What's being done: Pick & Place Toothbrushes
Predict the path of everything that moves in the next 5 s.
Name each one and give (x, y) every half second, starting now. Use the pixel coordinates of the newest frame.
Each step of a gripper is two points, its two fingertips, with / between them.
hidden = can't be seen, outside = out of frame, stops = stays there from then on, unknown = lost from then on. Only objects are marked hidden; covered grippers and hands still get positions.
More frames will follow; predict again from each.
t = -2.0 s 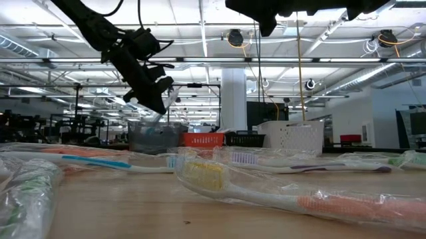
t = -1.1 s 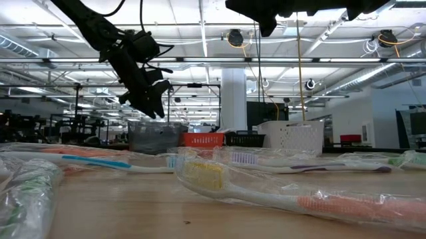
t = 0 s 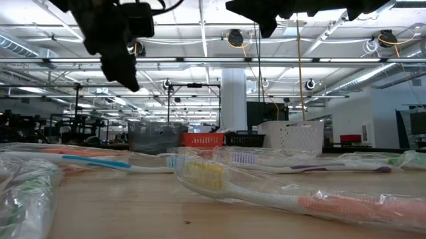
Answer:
wrapped blue toothbrush: (92, 161) (92, 161) (92, 161) (96, 161) (109, 149) (138, 92) (167, 41) (179, 33) (185, 28) (192, 16) (198, 3)
robot's left gripper: (137, 91)/(133, 78) (95, 104)/(79, 86) (99, 152)/(84, 147) (101, 165)/(93, 164) (102, 158)/(102, 157) (148, 83)/(148, 83) (168, 31)/(168, 31) (175, 30)/(175, 30) (179, 31)/(179, 31) (187, 13)/(187, 13) outside
robot's right gripper: outside/(227, 7) outside/(227, 7) outside/(227, 7) outside/(227, 8) outside/(227, 10) (230, 1)/(228, 12) (230, 2)/(228, 13) (230, 1)/(228, 12) outside/(227, 8) outside/(227, 9) outside

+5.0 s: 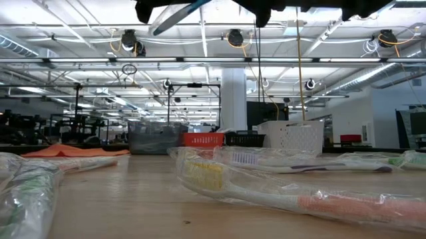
wrapped blue toothbrush: (198, 3) (199, 4) (214, 32) (228, 47) (222, 50) (211, 57) (210, 60) (211, 62) (190, 62) (170, 80) (163, 93)
robot's left gripper: outside outside (192, 22)/(195, 20) (195, 35)/(199, 32) (196, 49)/(200, 45) (208, 77)/(213, 74) (211, 87)/(214, 86) (213, 87)/(213, 86) (192, 82)/(192, 82) (170, 99)/(171, 99) (159, 109)/(160, 109)
robot's right gripper: outside outside (224, 14)/(224, 15) (233, 40)/(233, 40) (226, 34)/(227, 35) (213, 42)/(213, 42) (214, 46)/(214, 46) (214, 47)/(215, 47) (217, 51)/(219, 54) (217, 52)/(218, 55) (219, 58)/(220, 61)

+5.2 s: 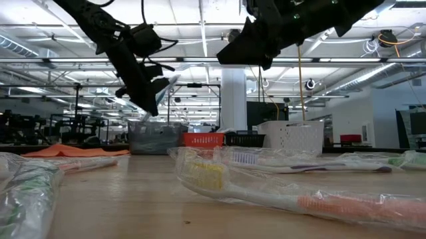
wrapped blue toothbrush: (160, 98) (160, 117) hidden hidden hidden hidden hidden hidden hidden hidden hidden
wrapped orange toothbrush: (61, 166) (61, 166) (61, 166) (61, 166) (61, 166) (61, 166) (61, 166) (59, 164) (72, 128) (140, 88) (159, 75)
robot's left gripper: (157, 115)/(158, 115) (157, 131)/(157, 131) (154, 131)/(160, 131) (155, 115)/(161, 113) (130, 111)/(136, 104) (96, 131)/(105, 126) (82, 168)/(93, 165) (86, 173)/(87, 173) (132, 119)/(133, 118) (177, 69)/(177, 69) (193, 54)/(194, 53)
robot's right gripper: (220, 59)/(221, 62) (220, 60)/(222, 63) (220, 60)/(222, 63) (224, 69)/(226, 71) (224, 66)/(225, 69) (224, 66)/(225, 69) (224, 66)/(225, 69) (224, 66)/(225, 69) (224, 67)/(226, 70) (223, 64)/(224, 68) (219, 48)/(220, 57)

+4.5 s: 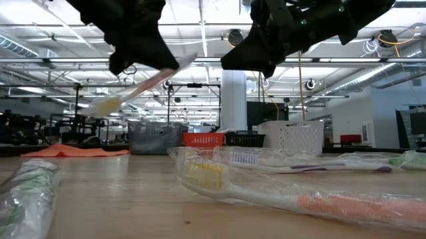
wrapped orange toothbrush: (140, 88) (159, 75) (179, 62) (191, 54) (194, 56) (196, 58) (201, 60) (222, 72) (239, 92) (241, 105) (243, 110)
robot's left gripper: (177, 69)/(177, 69) (193, 54)/(194, 53) (205, 31)/(206, 31) (208, 30)/(209, 29) (210, 27)/(210, 26) (209, 30)/(210, 28) (199, 31)/(203, 27) (186, 29)/(191, 22) (183, 36)/(188, 29) stops
robot's right gripper: (223, 64)/(224, 68) (219, 48)/(220, 57) (214, 27)/(215, 42) (212, 10)/(213, 27) (212, 17)/(212, 18) (212, 18)/(212, 19) (214, 22)/(215, 23) (232, 44)/(232, 45) (244, 66)/(245, 66) (245, 84)/(246, 85) (243, 94)/(243, 94)

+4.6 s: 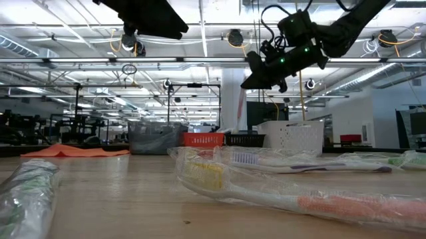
wrapped orange toothbrush: (240, 108) (243, 111) (246, 114) (249, 118) (250, 118) (255, 119) (256, 126) stops
robot's left gripper: (183, 36)/(188, 30) (183, 38)/(189, 31) (183, 39)/(189, 33) (183, 39)/(189, 33) (183, 39)/(189, 33) (183, 40)/(189, 34) (183, 40)/(189, 34) (213, 79)/(214, 77) (211, 132)/(207, 136) (203, 160)/(201, 164) (200, 160)/(200, 160)
robot's right gripper: (244, 85)/(244, 85) (242, 93)/(242, 94) (244, 96)/(248, 98) (242, 95)/(253, 99) (241, 97)/(251, 101) (243, 87)/(254, 89) (243, 90)/(253, 93) (224, 84)/(232, 91) (222, 85)/(228, 93) stops

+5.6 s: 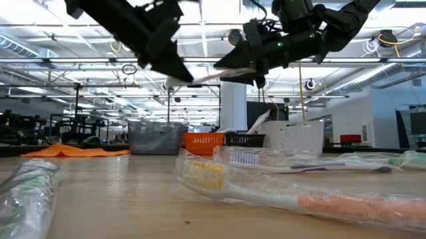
wrapped orange toothbrush: (211, 77) (204, 73) (201, 71) (202, 67) (202, 64) (211, 75) (228, 93) (246, 112) (249, 120) (248, 126) (246, 126)
robot's left gripper: (193, 81)/(193, 81) (186, 79)/(186, 79) (183, 77)/(184, 77) (199, 60)/(199, 60) (199, 60)/(199, 60) (187, 65)/(190, 66) (184, 68)/(188, 68) stops
robot's right gripper: (216, 67)/(221, 77) (213, 48)/(218, 60) (215, 53)/(220, 66) (214, 45)/(217, 56) (214, 46)/(214, 47) (219, 60)/(220, 61) (240, 71)/(241, 72) (253, 90)/(253, 90) (255, 104)/(256, 104) (251, 107)/(252, 107) (248, 107)/(249, 108)

